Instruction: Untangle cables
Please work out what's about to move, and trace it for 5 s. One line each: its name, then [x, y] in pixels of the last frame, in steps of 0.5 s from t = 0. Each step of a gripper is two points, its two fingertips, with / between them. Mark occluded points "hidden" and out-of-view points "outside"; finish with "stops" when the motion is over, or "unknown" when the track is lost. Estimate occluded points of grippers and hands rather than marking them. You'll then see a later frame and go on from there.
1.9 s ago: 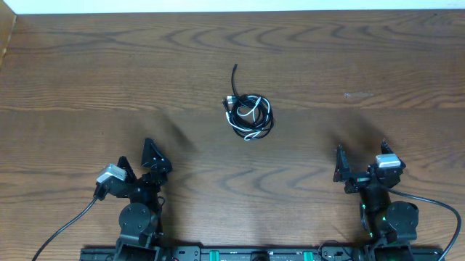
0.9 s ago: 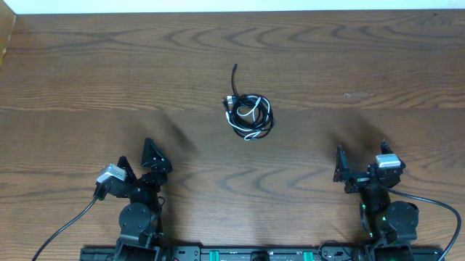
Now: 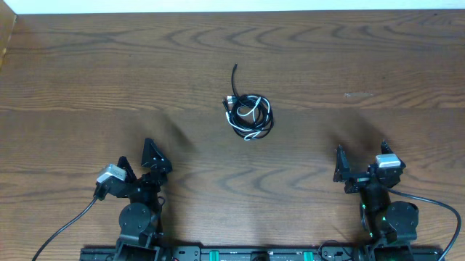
robot's left gripper: [125, 157]/[149, 140] [125, 157]/[149, 140] [125, 157]/[149, 140] [125, 157]/[149, 140] [125, 157]/[149, 140] [125, 157]/[149, 140] [125, 157]/[149, 140] [124, 157]/[148, 140] [123, 155]/[155, 142] [114, 154]/[155, 143] [137, 156]/[177, 148]

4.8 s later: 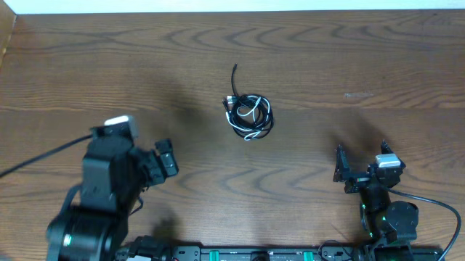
robot's left gripper: [128, 151]/[170, 142] [144, 159]/[183, 151] [151, 159]/[188, 152] [151, 156]/[188, 149] stops

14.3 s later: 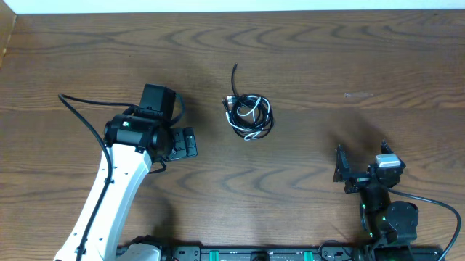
robot's left gripper: [152, 154]/[189, 147] [152, 154]/[189, 147] [152, 154]/[189, 147] [152, 154]/[189, 147] [152, 154]/[189, 147] [152, 154]/[189, 147] [154, 144]/[191, 137] [155, 144]/[191, 137] [155, 144]/[191, 137] [155, 144]/[191, 137] [159, 143]/[188, 137]

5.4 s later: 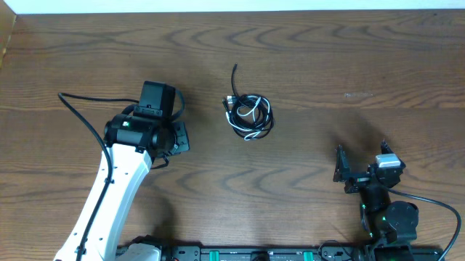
robot's left gripper: [173, 144]/[175, 144] [189, 163]/[191, 162] [186, 171]/[213, 165] [198, 176]/[224, 167] [203, 179]/[230, 170] [215, 171]/[220, 170] [227, 155]/[229, 154] [215, 141]/[228, 136] [201, 137]/[215, 131] [203, 141]/[218, 135] [206, 120]/[224, 114]
robot's right gripper: [339, 148]/[379, 144] [339, 148]/[379, 144] [339, 148]/[379, 144] [339, 148]/[379, 144] [339, 148]/[379, 144] [323, 153]/[358, 139] [323, 148]/[353, 136] [311, 99]/[329, 94] [266, 114]/[272, 117] [242, 133]/[250, 137] [245, 132]/[245, 132]

